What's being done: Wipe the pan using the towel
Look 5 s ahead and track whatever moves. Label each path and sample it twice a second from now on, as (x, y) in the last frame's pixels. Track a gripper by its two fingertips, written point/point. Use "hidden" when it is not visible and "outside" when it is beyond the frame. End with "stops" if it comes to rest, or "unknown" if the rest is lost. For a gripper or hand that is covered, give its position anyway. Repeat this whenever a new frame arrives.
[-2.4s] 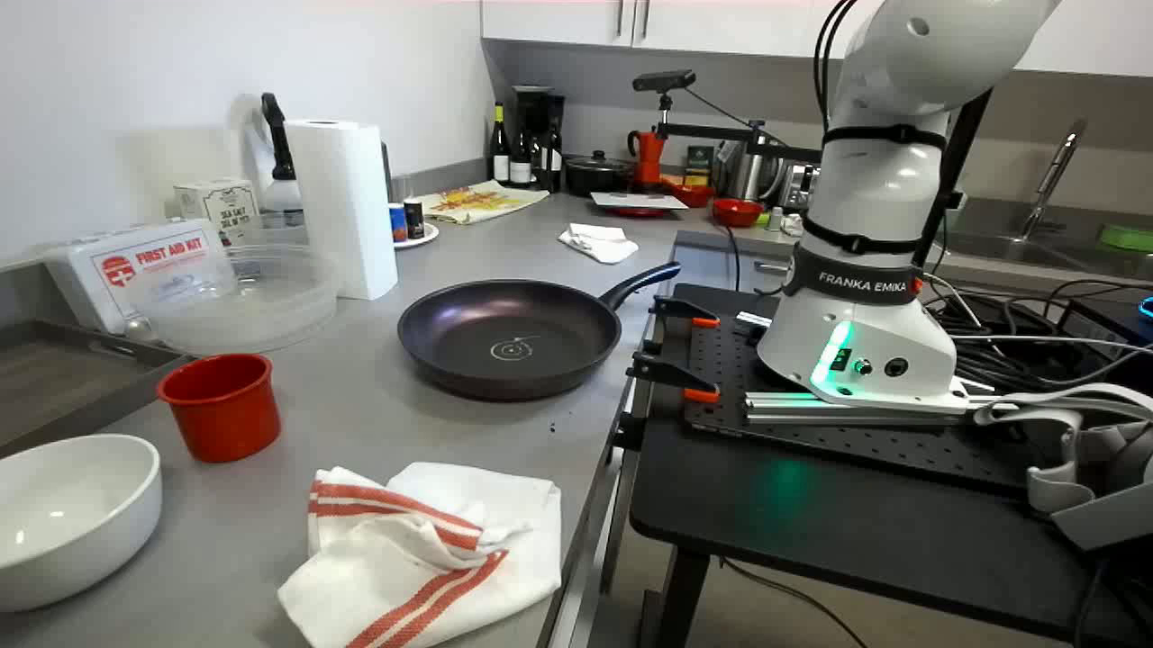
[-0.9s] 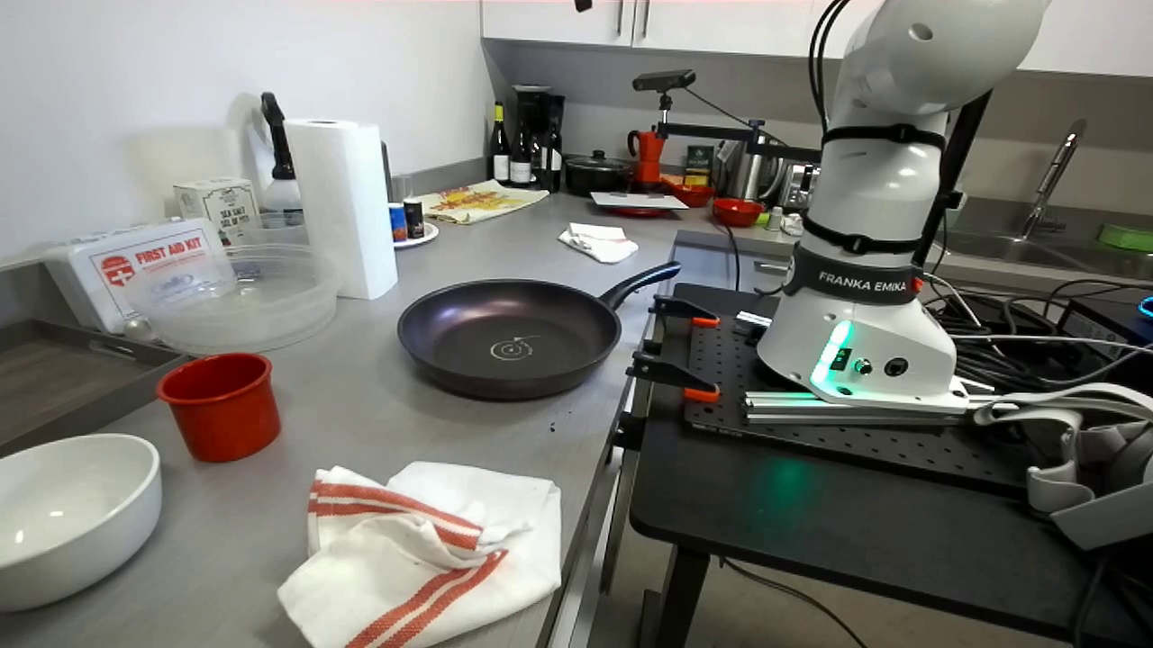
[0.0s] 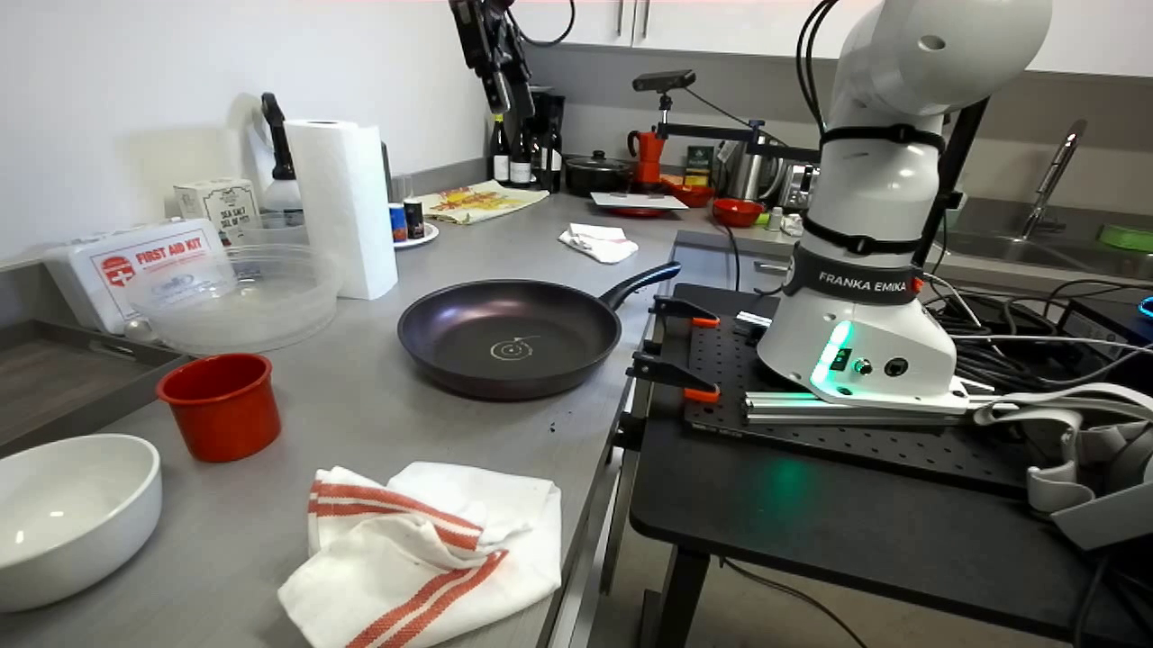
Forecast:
gripper: (526, 116)/(503, 115) (510, 191)/(493, 202) (518, 255)/(508, 276) (526, 300)/(523, 329) (507, 351)/(509, 392) (472, 396)/(474, 448) (449, 432)/(449, 495) (456, 457)/(456, 531) (467, 493)/(471, 582) (465, 515)/(471, 610) (442, 534)/(444, 632)

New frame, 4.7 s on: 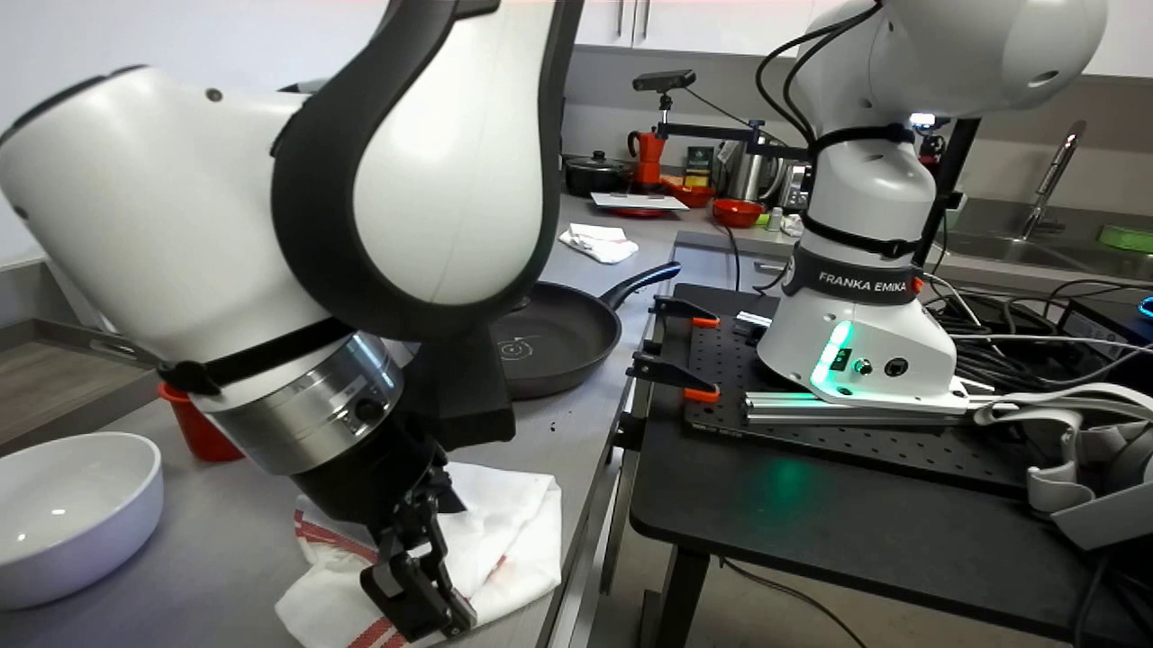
white towel with red stripes: (422, 558) (407, 557) (397, 551) (396, 539) (408, 495) (416, 415) (423, 329) (437, 261) (459, 229) (474, 236) (483, 261)
gripper: (458, 523)/(464, 620) (437, 537)/(437, 629) (428, 550)/(426, 588) (428, 541)/(427, 564) (447, 502)/(446, 523) (455, 427)/(453, 446) (448, 339)/(443, 351) (446, 262)/(440, 267) (463, 235)/(457, 237) (479, 235)/(474, 236) (488, 264)/(482, 266)

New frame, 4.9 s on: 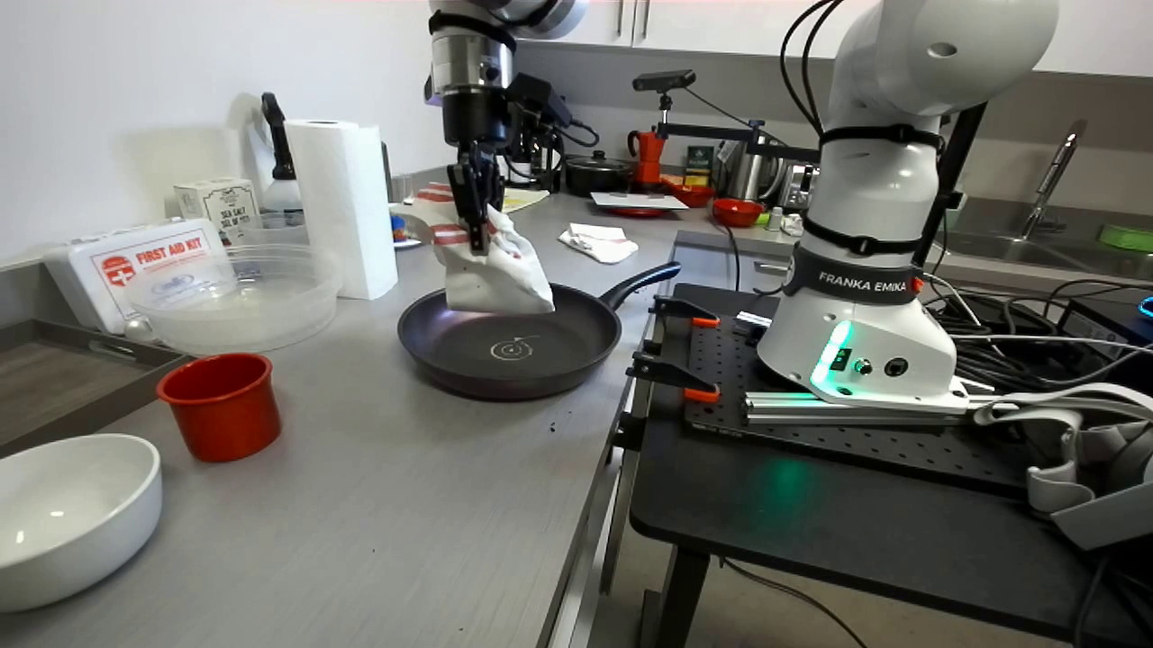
white towel with red stripes: (483, 250) (485, 288) (485, 315) (479, 334) (474, 340) (473, 336) (486, 323) (498, 310) (494, 318) (483, 336) (480, 342)
gripper: (486, 254)/(480, 255) (487, 289)/(481, 291) (488, 315)/(482, 319) (486, 342)/(480, 347) (482, 356)/(476, 362) (478, 351)/(473, 355) (487, 330)/(481, 332) (507, 320)/(501, 320) (499, 332)/(494, 333) (488, 358)/(485, 363) (488, 368)/(487, 374)

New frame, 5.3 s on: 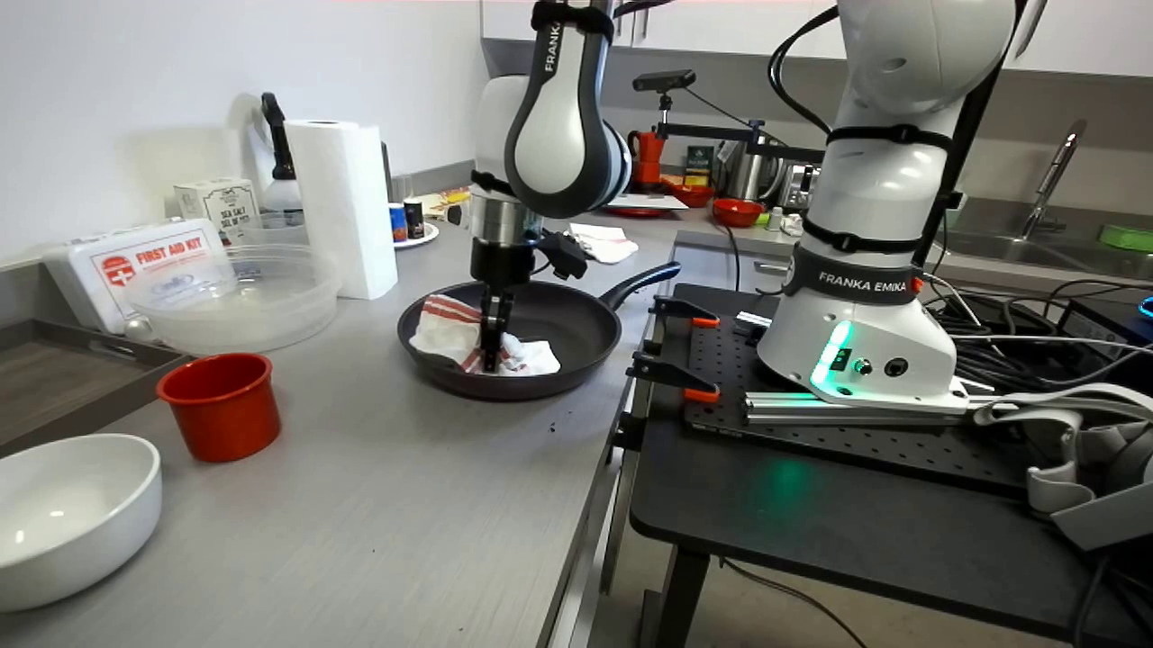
white towel with red stripes: (481, 342) (499, 335) (531, 323) (551, 311) (548, 313) (522, 326) (503, 338) (500, 337) (509, 326) (518, 315) (517, 317)
gripper: (489, 367)/(487, 374) (505, 360)/(501, 365) (533, 340)/(529, 343) (553, 330)/(548, 331) (549, 330)/(543, 332) (522, 344)/(516, 347) (510, 363)/(505, 370) (505, 368)/(500, 377) (509, 346)/(503, 353) (519, 321)/(511, 327) (524, 316)/(514, 321)

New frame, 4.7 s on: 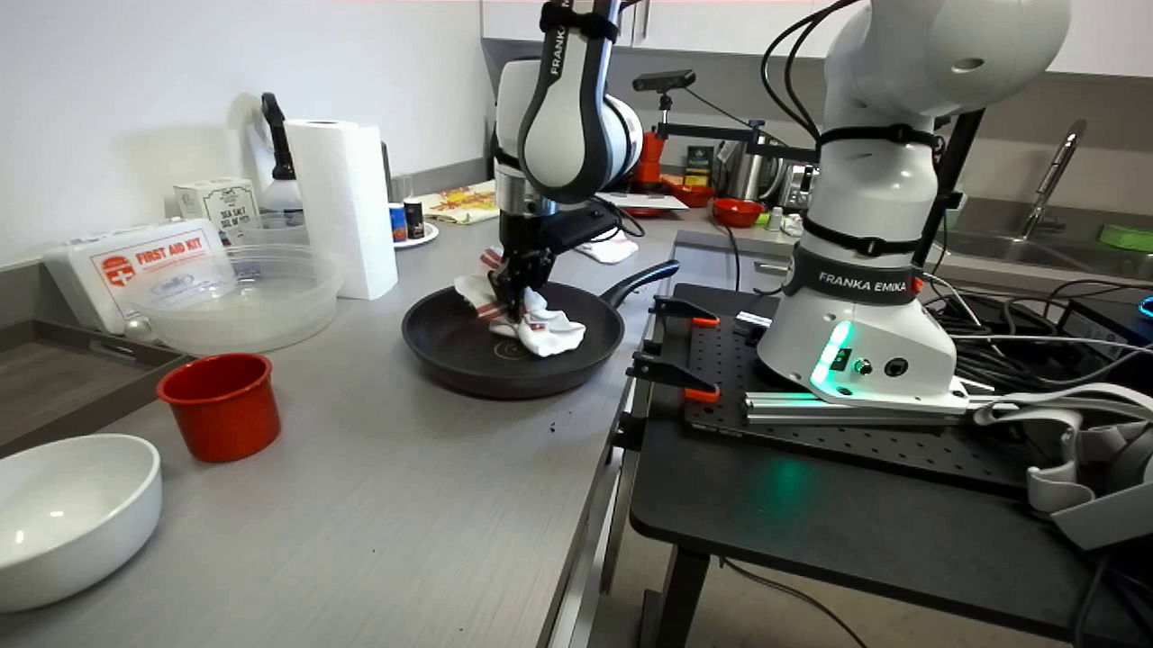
white towel with red stripes: (521, 311) (515, 320) (507, 328) (483, 331) (456, 324) (436, 323) (426, 329) (417, 337) (402, 355) (377, 386) (351, 418)
gripper: (522, 317)/(514, 322) (521, 321)/(512, 327) (515, 342)/(506, 349) (494, 348)/(486, 356) (468, 339)/(461, 348) (447, 343)/(439, 354) (452, 353)/(444, 366) (461, 366)/(453, 383) (424, 348)/(415, 366) (393, 378)/(385, 396) (386, 415)/(381, 433)

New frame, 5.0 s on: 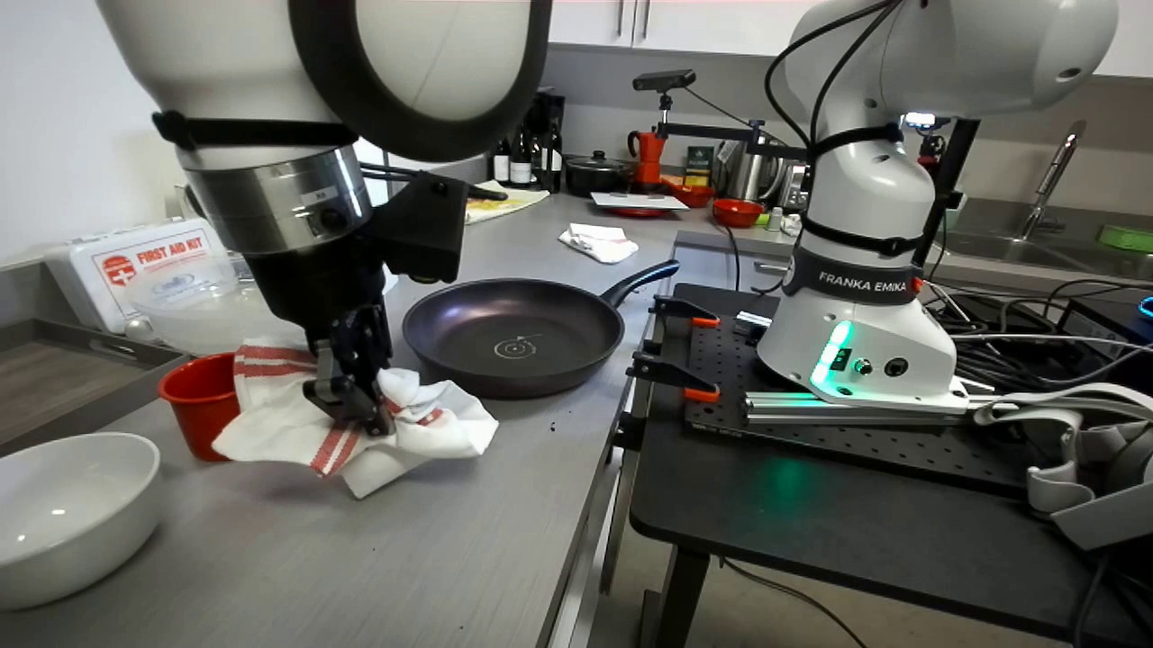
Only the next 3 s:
white towel with red stripes: (351, 418) (362, 435) (370, 447) (376, 456) stops
gripper: (386, 415)/(381, 433) (391, 435)/(390, 451) (400, 436)/(400, 459) (395, 415)/(394, 466) (392, 411)/(391, 467) (403, 391)/(402, 447) (424, 361)/(426, 414)

